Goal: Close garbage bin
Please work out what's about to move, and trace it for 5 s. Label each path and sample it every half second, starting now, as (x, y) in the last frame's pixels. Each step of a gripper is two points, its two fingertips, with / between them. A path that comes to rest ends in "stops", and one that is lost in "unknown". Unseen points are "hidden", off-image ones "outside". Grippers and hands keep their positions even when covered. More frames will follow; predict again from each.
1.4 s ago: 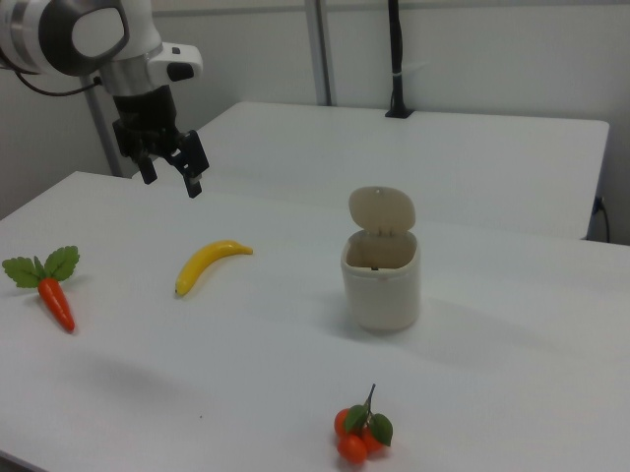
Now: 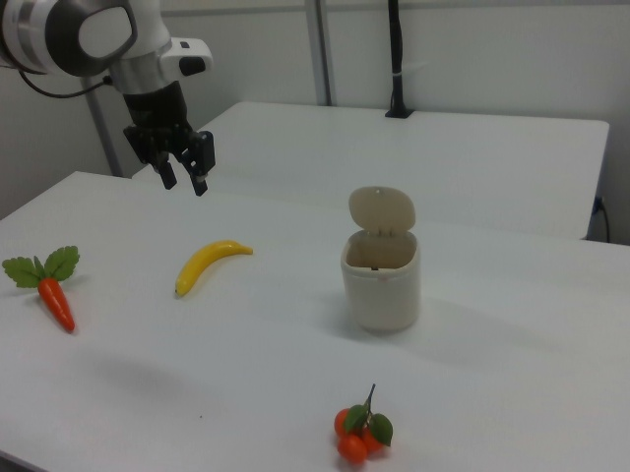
gripper: (203, 192)/(174, 186) (199, 188)/(188, 186) (195, 189)/(194, 189) (208, 180)/(208, 180) (269, 155)/(269, 155) (320, 141)/(320, 141) (358, 160)/(358, 160) (370, 168)/(369, 168) (379, 177)/(379, 176) (382, 187)/(382, 187) (382, 202)/(382, 202)

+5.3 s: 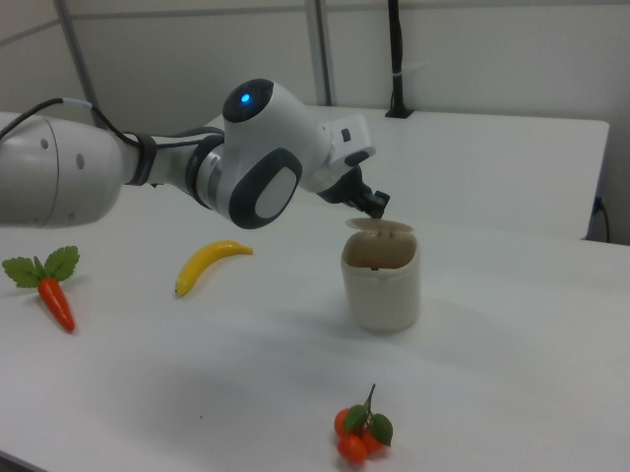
cream garbage bin lid: (379, 226) (379, 236) (380, 246) (380, 250) stops
gripper: (380, 214)/(380, 214) (380, 236)/(380, 236) (381, 254)/(381, 254) (381, 256)/(381, 256) (381, 258)/(381, 258) (381, 252)/(381, 252) (352, 224)/(352, 224) (295, 206)/(295, 206) (237, 184)/(237, 183) (192, 186)/(167, 177) (188, 184)/(144, 172)

